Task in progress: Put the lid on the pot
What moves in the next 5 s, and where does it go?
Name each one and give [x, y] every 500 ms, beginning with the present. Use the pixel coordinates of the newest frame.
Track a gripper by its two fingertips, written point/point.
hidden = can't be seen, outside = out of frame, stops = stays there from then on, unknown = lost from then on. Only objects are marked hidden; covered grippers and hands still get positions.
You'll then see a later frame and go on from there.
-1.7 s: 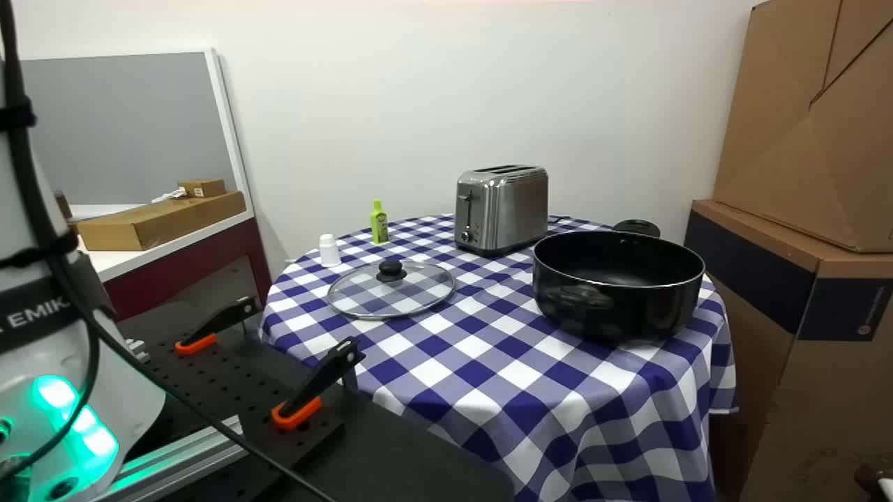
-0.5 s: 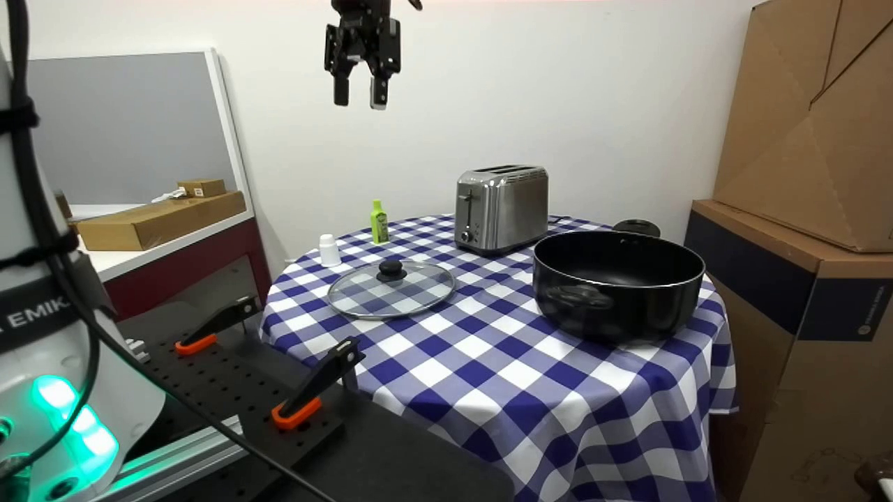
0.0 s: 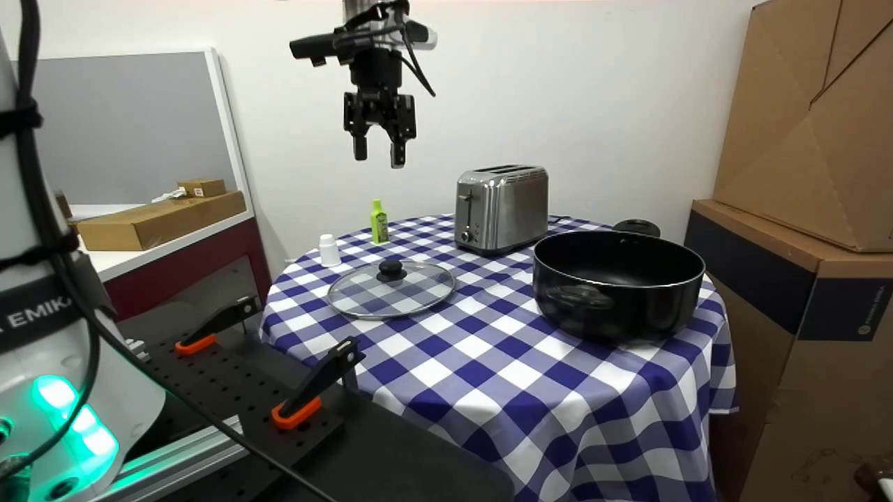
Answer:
glass lid with black knob: [392, 289] [392, 289] [392, 289] [392, 289] [392, 289] [392, 289] [392, 289] [393, 288] [397, 278] [417, 217] [437, 156]
gripper: [398, 168]/[364, 161] [404, 206]/[370, 198] [409, 227]/[376, 218] [409, 243]/[375, 234] [410, 261]/[376, 252] [409, 272]/[374, 263] [412, 272]/[377, 264] [403, 274]/[383, 270] [403, 269]/[384, 264] [397, 220]/[380, 212] [448, 141]/[433, 132]

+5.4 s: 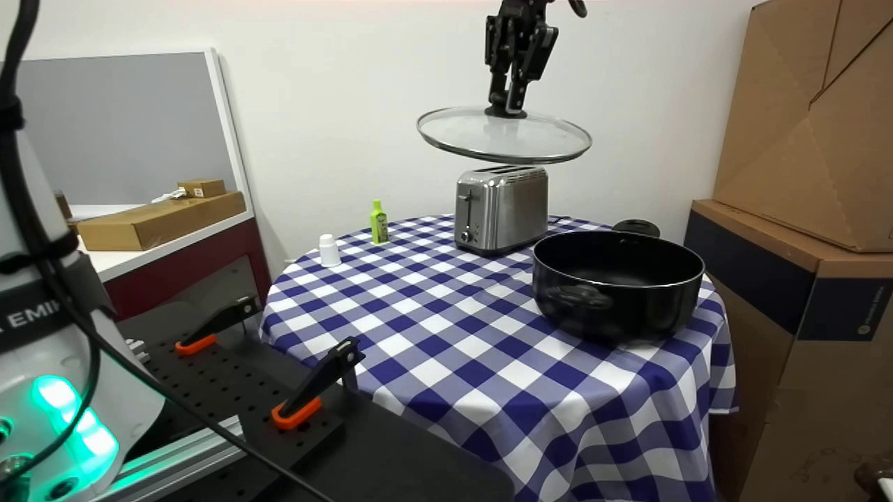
glass lid with black knob: [504, 132] [551, 143] [585, 168] [616, 196] [619, 214] [620, 232] [621, 240] [622, 240] [615, 237] [613, 236] [618, 241]
gripper: [513, 115]/[497, 106] [560, 125]/[544, 117] [606, 142]/[590, 132] [626, 179]/[611, 166] [622, 196]/[608, 183] [628, 216]/[614, 203] [629, 225]/[615, 212] [631, 226]/[617, 213] [619, 224]/[605, 212] [617, 222]/[605, 210] [623, 228]/[610, 215]

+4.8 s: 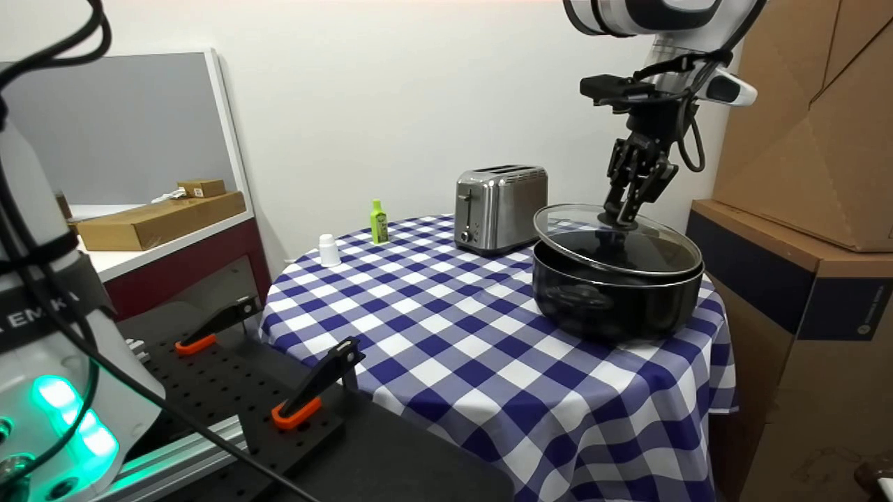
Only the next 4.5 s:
gripper: [623, 225]/[610, 212] [623, 230]/[610, 218] [634, 232]/[619, 222] [635, 234]/[617, 227] [625, 232]/[608, 225] [624, 232]/[607, 225] [621, 235]/[605, 227] [617, 236]/[598, 223] [594, 188]/[571, 173] [536, 113]/[503, 110]

